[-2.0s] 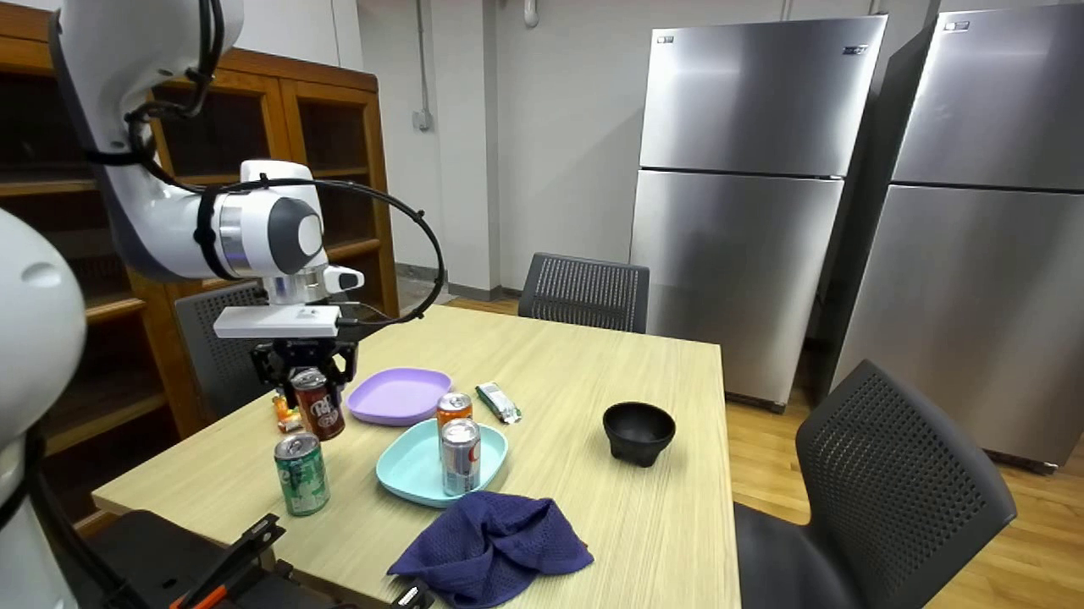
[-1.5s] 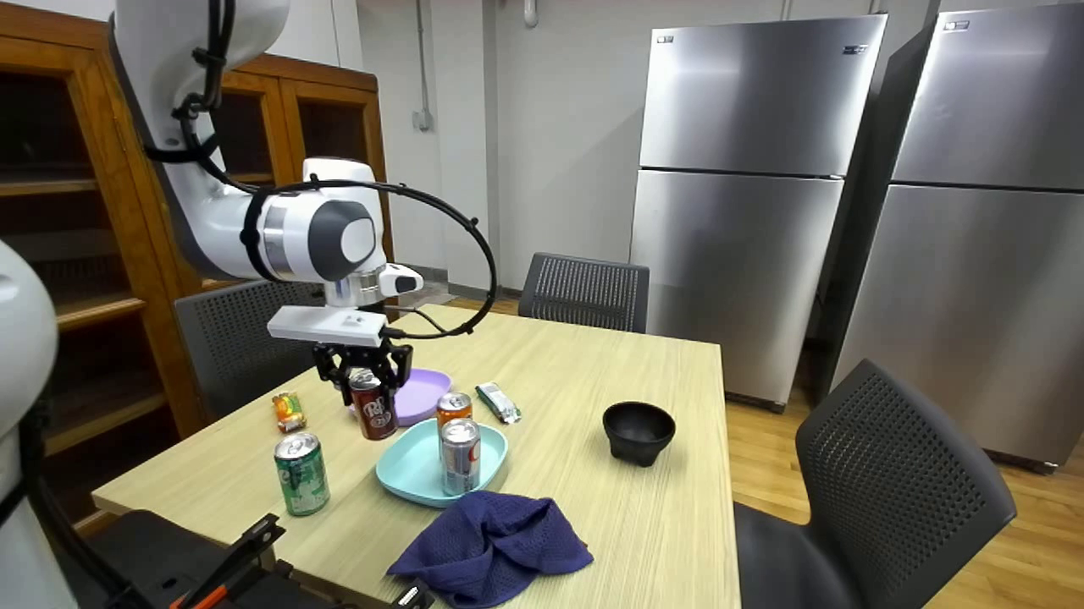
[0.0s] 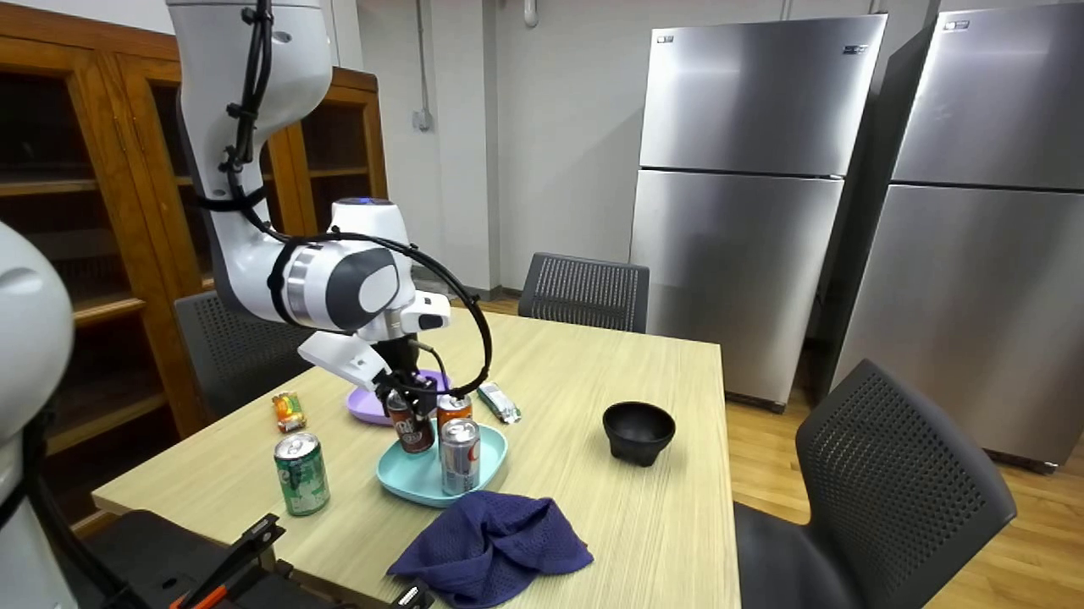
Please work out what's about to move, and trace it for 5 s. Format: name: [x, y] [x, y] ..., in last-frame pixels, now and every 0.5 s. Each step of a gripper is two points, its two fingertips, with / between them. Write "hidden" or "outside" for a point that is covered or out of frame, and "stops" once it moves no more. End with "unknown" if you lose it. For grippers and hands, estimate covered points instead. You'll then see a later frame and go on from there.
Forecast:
gripper: [419, 426]/[392, 415] [410, 423]/[370, 407] [408, 416]/[367, 399] [404, 404]/[361, 387] [397, 395]/[351, 379] [367, 391]/[314, 381] [343, 392]/[287, 386] [345, 392]/[288, 386] [333, 368]/[275, 369] [323, 361]/[267, 364] [311, 373]/[258, 378]

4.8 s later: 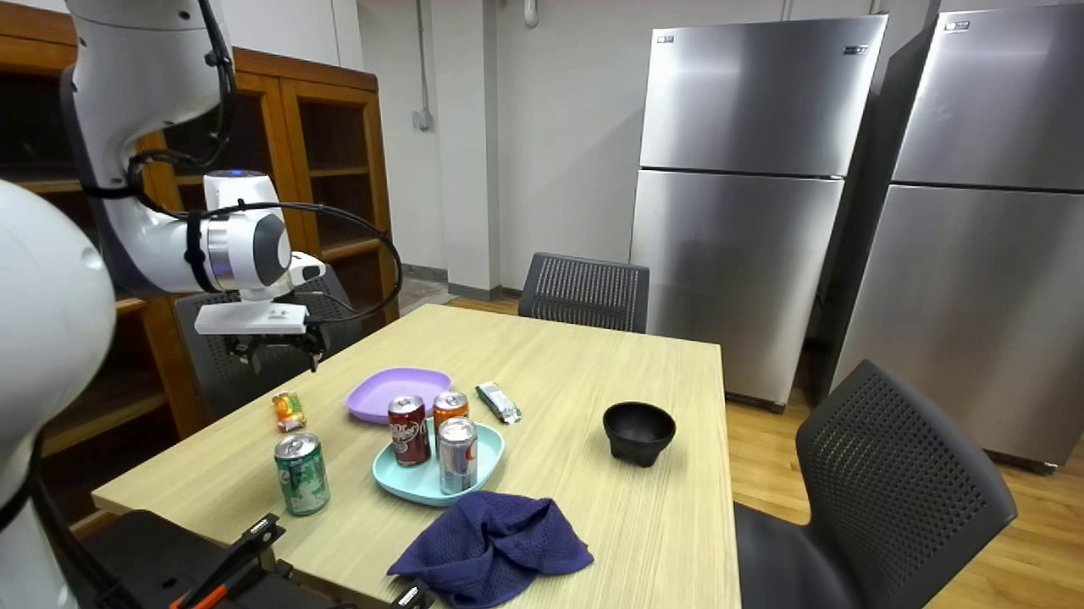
orange and green snack bar: [288, 411] [288, 411] [288, 411] [288, 411] [295, 405] [312, 390] [329, 375] [360, 365] [372, 370] [374, 378] [377, 387]
gripper: [314, 367]/[260, 371] [314, 380]/[262, 386] [317, 388]/[267, 396] [312, 402]/[260, 412] [301, 407]/[267, 414] [298, 406]/[275, 411] [333, 379]/[312, 383] [373, 365]/[353, 366] [386, 368]/[368, 367] [383, 380]/[365, 379] [382, 382]/[364, 381]

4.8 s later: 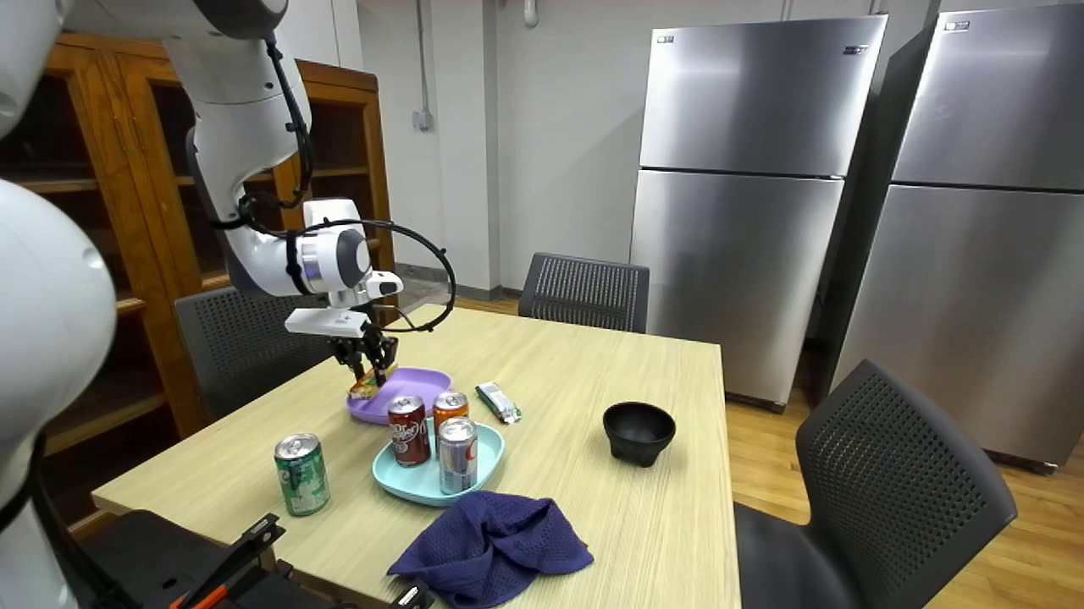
gripper: [382, 382]/[364, 381] [384, 378]/[353, 376] [389, 355]/[349, 352] [388, 333]/[346, 331] [387, 334]/[346, 333] [387, 334]/[346, 333] [387, 334]/[346, 333] [387, 335]/[346, 333] [442, 321]/[403, 314] [505, 314]/[469, 302] [505, 321]/[475, 305]

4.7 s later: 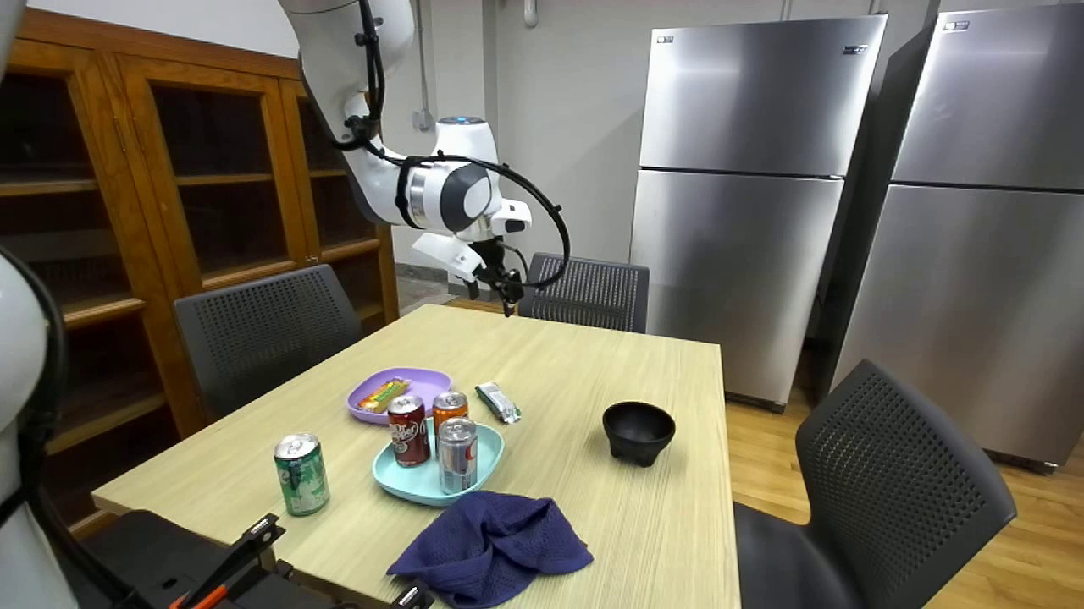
gripper: [510, 313]/[476, 299] [494, 330]/[466, 312] [493, 329]/[464, 314] [490, 337]/[463, 320] [479, 359]/[468, 336] [476, 376]/[481, 352] [476, 387]/[496, 366] [479, 394]/[509, 377] [482, 403]/[515, 387] [484, 407]/[517, 392] [487, 408]/[511, 396]

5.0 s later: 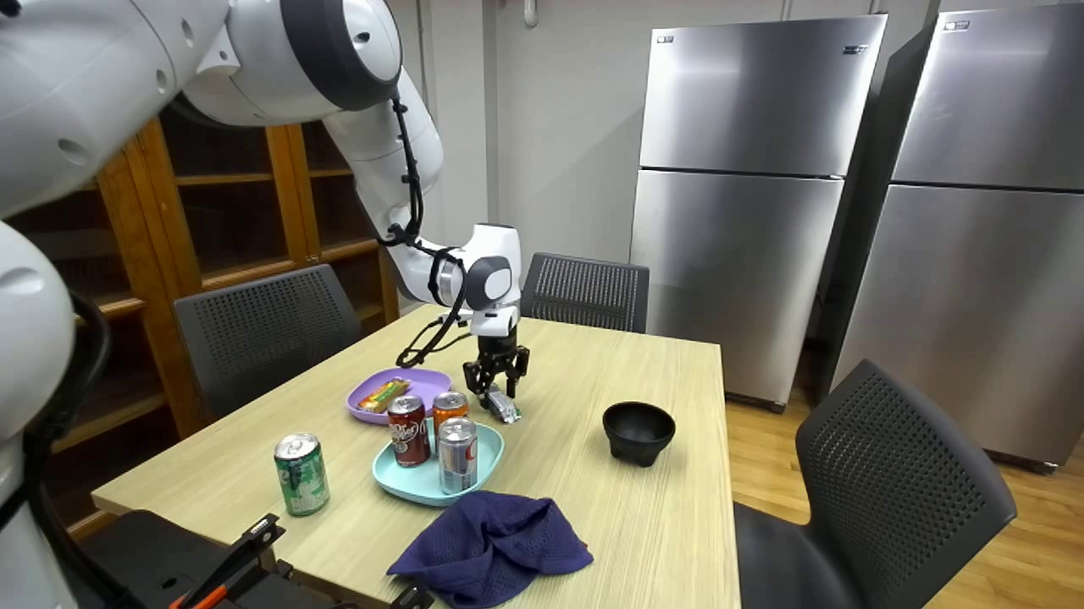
silver and dark green snack bar: [498, 403] [502, 399] [504, 380] [482, 366] [447, 355] [428, 366] [427, 372] [420, 367] [408, 370] [401, 377] [405, 385]
gripper: [487, 408]/[511, 396] [496, 405]/[509, 399] [504, 383]/[515, 376] [483, 370]/[492, 362] [450, 359]/[454, 351] [434, 369]/[434, 361] [434, 373]/[429, 367] [430, 367]/[421, 363] [419, 369]/[408, 365] [412, 374]/[398, 371] [414, 380]/[395, 376]

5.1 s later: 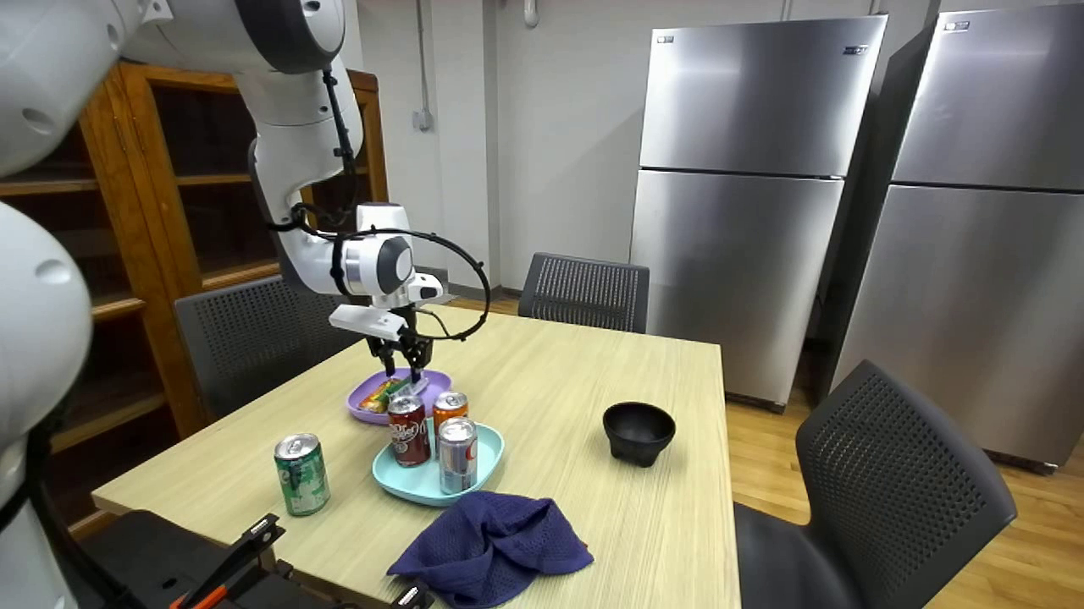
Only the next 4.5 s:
gripper: [417, 380]/[393, 375] [424, 376]/[389, 366] [427, 368]/[395, 354] stops

